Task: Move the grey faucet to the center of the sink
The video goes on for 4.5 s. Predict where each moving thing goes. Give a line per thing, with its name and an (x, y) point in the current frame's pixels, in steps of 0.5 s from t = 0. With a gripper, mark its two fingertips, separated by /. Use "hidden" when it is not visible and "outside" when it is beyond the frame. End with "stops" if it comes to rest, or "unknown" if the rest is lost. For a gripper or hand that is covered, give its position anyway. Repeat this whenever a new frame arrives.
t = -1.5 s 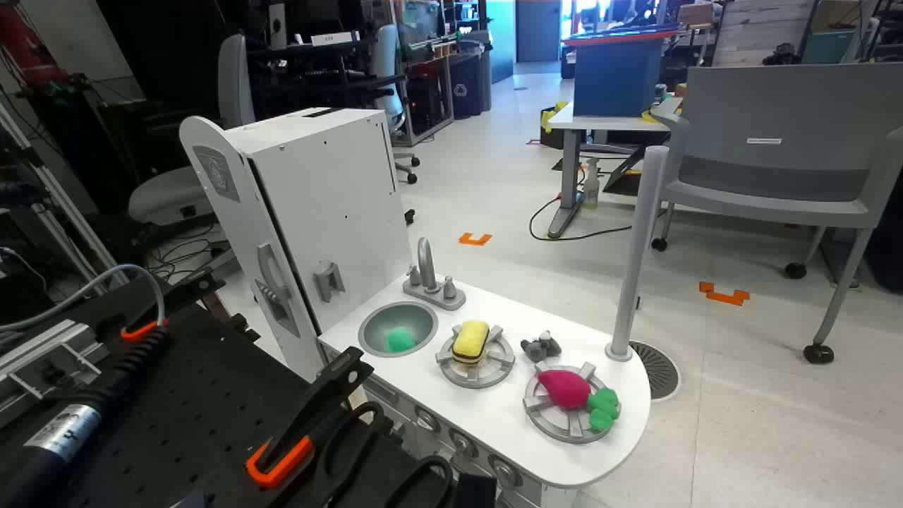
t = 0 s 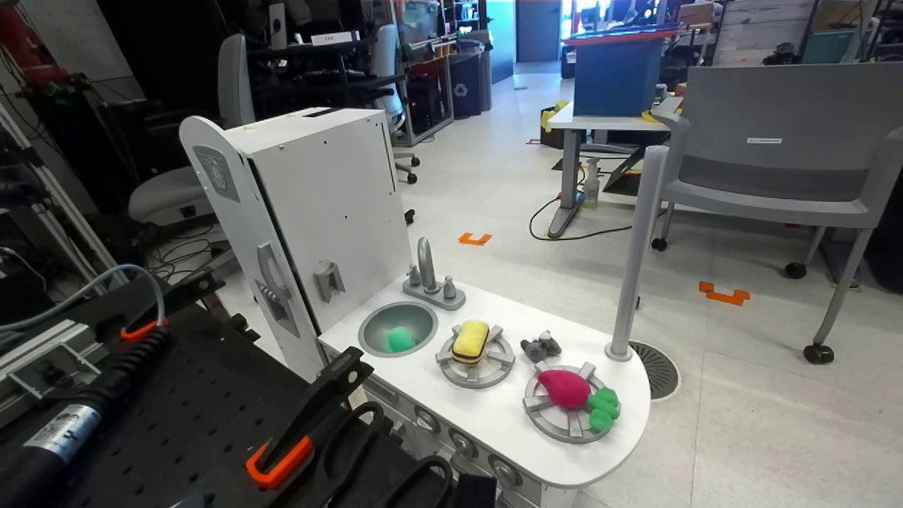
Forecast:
gripper: outside/(309, 18) (403, 132)/(370, 139) (414, 212)/(382, 202) (436, 252)/(403, 241) (446, 267)/(413, 258) (435, 270)/(410, 266) (408, 275)/(401, 274) (402, 275)/(401, 275) (406, 271)/(386, 266) (380, 283)/(352, 272)

